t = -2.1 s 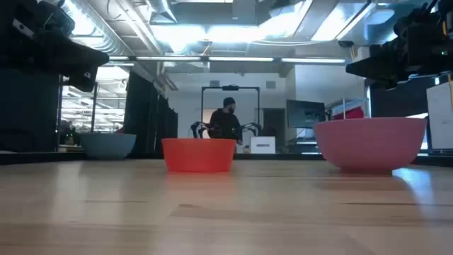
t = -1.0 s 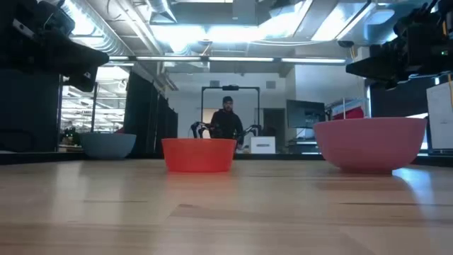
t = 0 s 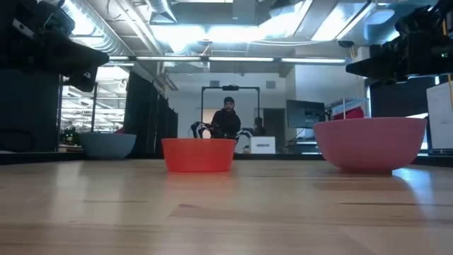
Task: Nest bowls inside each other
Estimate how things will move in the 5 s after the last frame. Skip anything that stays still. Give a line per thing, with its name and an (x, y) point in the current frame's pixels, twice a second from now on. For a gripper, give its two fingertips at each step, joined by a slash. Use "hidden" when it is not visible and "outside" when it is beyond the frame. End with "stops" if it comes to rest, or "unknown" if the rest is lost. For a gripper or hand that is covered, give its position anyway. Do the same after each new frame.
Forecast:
robot's left gripper: (106, 59)/(106, 59) (110, 47)/(110, 47) (112, 44)/(112, 44) (115, 56)/(115, 56) (109, 44)/(109, 43) (40, 38)/(26, 17) outside outside outside outside outside
robot's right gripper: (346, 69)/(346, 69) (346, 63)/(346, 63) (347, 56)/(347, 56) (347, 55)/(347, 55) (347, 55)/(347, 55) (347, 55)/(347, 56) (347, 56)/(347, 56) (347, 57)/(347, 57) (347, 56)/(347, 56) stops

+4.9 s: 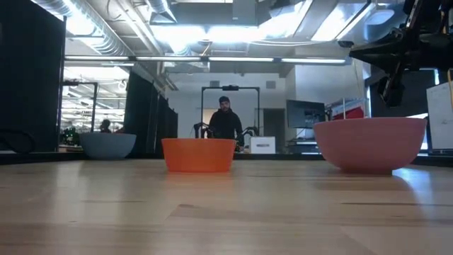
mint green bowl: hidden hidden hidden (213, 40) (247, 102) (239, 124) (224, 137) (217, 145) stops
robot's left gripper: outside outside outside (201, 69)/(201, 69) (222, 123)/(222, 123) (209, 131)/(209, 131) (196, 135)/(196, 135) (188, 141)/(189, 141) (188, 138)/(196, 136) (158, 119)/(166, 119) (124, 102)/(133, 100)
robot's right gripper: (349, 54)/(349, 54) (350, 48)/(349, 48) (352, 41)/(352, 41) (361, 16)/(361, 16) (368, 5)/(368, 5) (370, 4)/(370, 4) (370, 4)/(370, 4) (370, 4)/(370, 4) (369, 6)/(369, 6) (367, 13)/(366, 15) (365, 32)/(361, 46)

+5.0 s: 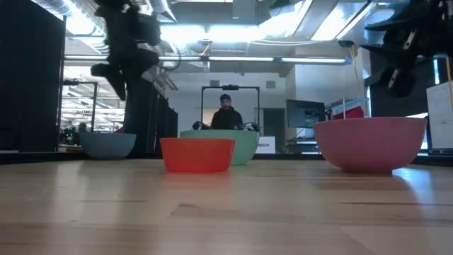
blue-grey bowl: (108, 145) (108, 145) (108, 145) (108, 145) (108, 145) (108, 145) (108, 145) (102, 144) (94, 141) (115, 113) (147, 93)
pink bowl: (369, 143) (369, 143) (369, 143) (369, 143) (369, 143) (367, 142) (366, 142) (364, 142) (379, 141) (361, 133) (312, 96)
robot's left gripper: (124, 102)/(133, 100) (108, 108)/(120, 104) (105, 111)/(118, 106) (104, 113)/(117, 110) (101, 118)/(112, 119) (101, 133)/(110, 137) (102, 149)/(108, 153) (101, 150)/(102, 151) (98, 146)/(98, 146) (115, 120)/(115, 120) (145, 88)/(145, 88)
robot's right gripper: (365, 32)/(361, 46) (381, 65)/(384, 80) (368, 122)/(376, 123) (375, 133)/(382, 132) (372, 133)/(379, 132) (372, 132)/(378, 133) (375, 131)/(380, 133) (380, 132)/(381, 132) (378, 131)/(378, 131) (358, 121)/(358, 121) (316, 87)/(316, 87)

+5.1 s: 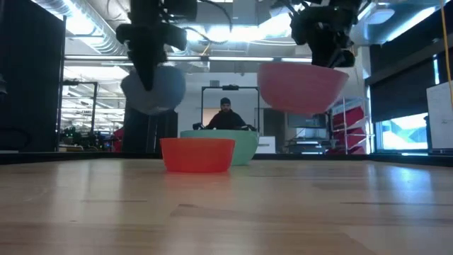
blue-grey bowl: (154, 90) (200, 93) (218, 98) (224, 116) (216, 128) (217, 136) (217, 140) stops
pink bowl: (302, 87) (303, 90) (308, 90) (313, 94) (317, 94) (317, 94) (312, 90) (301, 78) (259, 54) (220, 64) (221, 82)
robot's left gripper: (150, 91)/(150, 91) (183, 99)/(183, 99) (203, 99)/(203, 99) (201, 120)/(201, 120) (193, 129)/(193, 129) (199, 129)/(193, 130) (198, 121)/(191, 122) (173, 64)/(170, 63) (127, 38)/(128, 32) (110, 42)/(109, 32) (105, 48)/(102, 37)
robot's right gripper: (313, 83)/(313, 83) (315, 80)/(315, 80) (321, 83)/(321, 83) (325, 86)/(325, 86) (328, 86)/(328, 86) (327, 86)/(327, 86) (326, 85)/(326, 85) (308, 78)/(308, 78) (275, 62)/(275, 62) (247, 78)/(247, 78) (240, 102)/(240, 102)

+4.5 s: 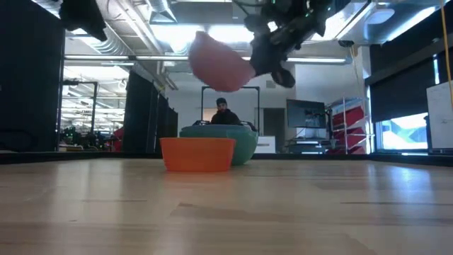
pink bowl: (220, 64) (221, 82) (222, 100) (221, 110) (220, 110) (219, 118) (216, 128) (217, 132) stops
robot's left gripper: (110, 42)/(109, 32) (105, 48)/(102, 37) (116, 49)/(115, 37) (118, 48)/(116, 36) (118, 48)/(117, 36) (118, 48)/(117, 36) (118, 48)/(117, 36) (118, 47)/(117, 35) (133, 48)/(133, 33) (147, 85)/(151, 72) (146, 111)/(161, 95)
robot's right gripper: (247, 78)/(247, 78) (240, 102)/(240, 102) (245, 107)/(245, 107) (248, 109)/(248, 109) (249, 110)/(249, 110) (255, 118)/(255, 118) (245, 122)/(247, 122) (245, 121)/(252, 124) (258, 107)/(270, 112) (320, 69)/(329, 76) outside/(448, 25)

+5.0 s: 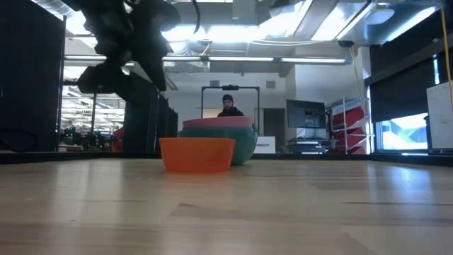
orange bowl: (197, 154) (197, 154) (197, 154) (197, 154) (197, 154) (197, 154) (197, 154) (194, 155) (190, 151) (181, 123) (81, 23)
robot's left gripper: (146, 111)/(161, 95) (143, 124)/(167, 113) (152, 127)/(177, 118) (155, 139)/(181, 132) (154, 149)/(180, 145) (151, 157)/(174, 155) (159, 157)/(169, 156) (164, 156)/(164, 156) (164, 155)/(164, 155) (158, 138)/(158, 138) (101, 31)/(101, 31)
robot's right gripper: outside/(448, 25) outside outside outside outside outside outside outside outside outside outside

